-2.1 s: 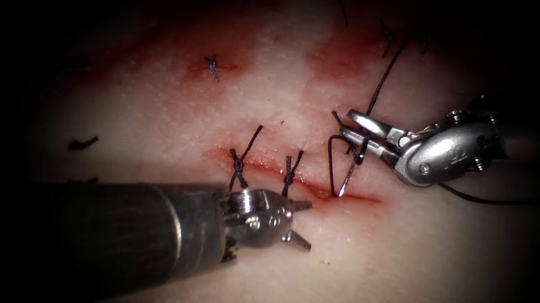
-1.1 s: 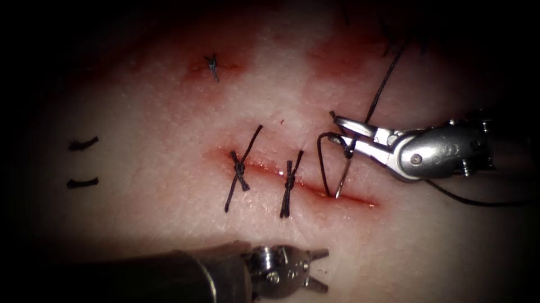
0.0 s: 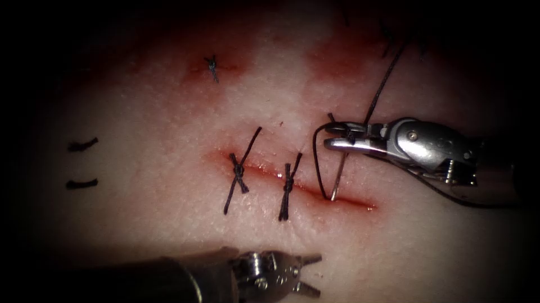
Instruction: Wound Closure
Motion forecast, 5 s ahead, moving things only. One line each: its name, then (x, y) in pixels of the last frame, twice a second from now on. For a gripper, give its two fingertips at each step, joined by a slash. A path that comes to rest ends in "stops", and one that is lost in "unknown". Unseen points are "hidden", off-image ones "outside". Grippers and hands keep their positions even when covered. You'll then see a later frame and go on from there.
curved suture needle: (340, 173) (342, 169) (343, 167) (340, 170) (337, 173) (331, 181) (320, 201) (318, 222) (330, 217) (343, 188) (343, 192)
black suture thread: (393, 143) (391, 140) (390, 137) (386, 138) (382, 138) (378, 142) (373, 149) (379, 154) (393, 145) (395, 122) (394, 128)
left gripper: (321, 258)/(320, 294) (324, 258)/(322, 294) (327, 258)/(325, 294) (325, 259)/(322, 295) (323, 261)/(320, 296) (320, 265)/(317, 298) (303, 268)/(300, 298) (275, 264)/(271, 294) (282, 253)/(276, 287) (321, 231)/(310, 275) (338, 242)/(329, 269)
right gripper: (325, 127)/(324, 143) (326, 118)/(324, 133) (328, 115)/(327, 128) (323, 121)/(321, 133) (317, 128)/(316, 138) (309, 138)/(309, 148) (298, 159)/(299, 168) (298, 185)/(302, 195) (327, 192)/(336, 214) (370, 178)/(381, 217) (382, 169)/(387, 212)

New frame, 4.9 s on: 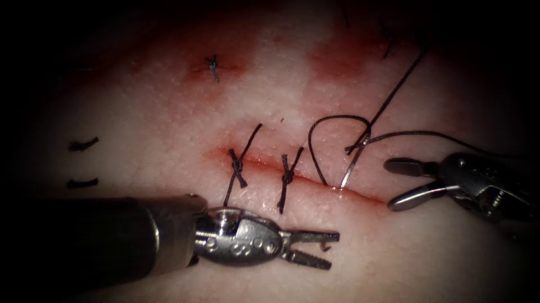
curved suture needle: (343, 188) (340, 208) (314, 226) (283, 243) (251, 258) (220, 261) (218, 246) (181, 192) (167, 164) (178, 164) (176, 157)
black suture thread: (395, 126) (390, 135) (389, 138) (390, 138) (389, 139) (383, 142) (367, 161) (338, 157) (329, 145) (335, 162) (329, 171)
left gripper: (339, 237)/(330, 266) (334, 261)/(328, 280) (284, 277)/(277, 289) (222, 292)/(215, 297) (176, 302)/(168, 302) (182, 302)/(175, 302) (176, 283)/(170, 298) (141, 224)/(138, 245) (131, 194)/(130, 215) (144, 194)/(144, 214) (147, 184)/(146, 202)
right gripper: (385, 165)/(389, 206) (371, 186)/(378, 233) (357, 195)/(360, 245) (341, 201)/(340, 253) (324, 209)/(319, 254) (303, 227)/(300, 237) outside (327, 242)/(317, 299) (324, 232)/(318, 261) outside outside

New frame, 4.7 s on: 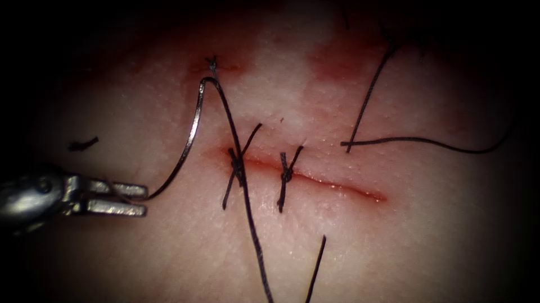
curved suture needle: (179, 164) (173, 152) (168, 140) (169, 141) (166, 138) (150, 121) stops
black suture thread: (337, 173) (324, 169) (310, 164) (309, 173) (301, 178) (283, 177) (281, 166) (263, 185) (236, 203) (225, 208) (220, 207)
left gripper: (147, 192)/(146, 211) (146, 178)/(146, 197) (146, 164)/(146, 182) (148, 165)/(148, 182) (146, 162)/(146, 179) (129, 144)/(130, 161) (129, 139)/(130, 155) (130, 140)/(132, 155) (130, 141)/(132, 157) stops
right gripper: outside outside (315, 215)/(311, 265) outside outside (324, 247)/(327, 296) (319, 224)/(318, 245) outside (288, 300)/(295, 302) (307, 253)/(316, 283) (321, 227)/(324, 258)

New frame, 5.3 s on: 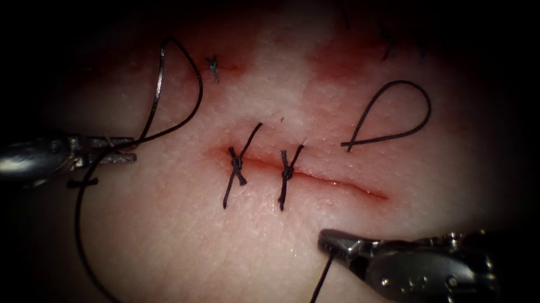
black suture thread: (215, 205) (192, 219) (184, 222) (180, 220) (177, 221) (170, 225) (166, 228) stops
right gripper: (321, 234)/(319, 245) outside outside (322, 268)/(334, 297) (310, 226)/(322, 273) outside outside (381, 210)/(386, 268) (374, 131)/(373, 183) (363, 100)/(358, 150) (353, 86)/(342, 135)

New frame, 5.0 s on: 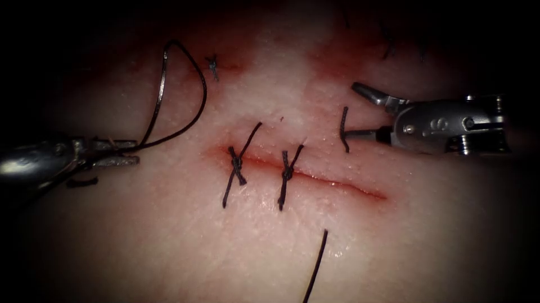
curved suture needle: (153, 120) (153, 120) (154, 122) (156, 123) (158, 125) (159, 125) (159, 125) (159, 125) (159, 124) (156, 125) (145, 133)
black suture thread: (165, 226) (167, 226) (167, 226) (168, 227) (169, 227) (170, 227) (171, 226) (174, 224) (176, 222) stops
left gripper: (138, 144)/(139, 160) (138, 144)/(139, 160) (139, 146)/(141, 162) (141, 147)/(143, 163) (143, 148)/(146, 164) (144, 149)/(147, 165) (144, 149)/(146, 165) (144, 148)/(146, 164) (144, 147)/(146, 163) (133, 145)/(134, 163) (76, 137)/(73, 167)
right gripper: (353, 86)/(342, 135) (397, 88)/(377, 133) (365, 134)/(354, 157) (358, 126)/(347, 148) (351, 118)/(340, 138) (342, 118)/(335, 129) (345, 108)/(342, 112) (349, 94)/(347, 99) (350, 87)/(348, 92) (359, 80)/(355, 89) (399, 75)/(390, 103)

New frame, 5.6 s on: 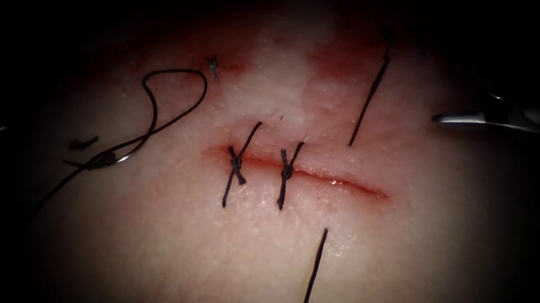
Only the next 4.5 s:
black suture thread: (180, 217) (183, 216) (187, 213) (223, 191) (258, 170) (294, 148) (308, 145) (310, 149) (304, 152) (298, 155)
left gripper: (8, 128)/(0, 172) outside (65, 277)/(70, 290) (129, 203)/(132, 215) (192, 129)/(195, 141) (256, 55)/(257, 67) (291, 64)/(294, 77) (295, 101)/(300, 113) (291, 145)/(296, 159) (295, 168)/(301, 182)
right gripper: (447, 70)/(432, 120) (438, 72)/(423, 125) (432, 72)/(418, 129) (415, 83)/(402, 143) (398, 94)/(387, 158) (381, 105)/(371, 173) (315, 149)/(310, 181) (304, 130)/(300, 141) (323, 82)/(313, 106) (329, 72)/(312, 112)

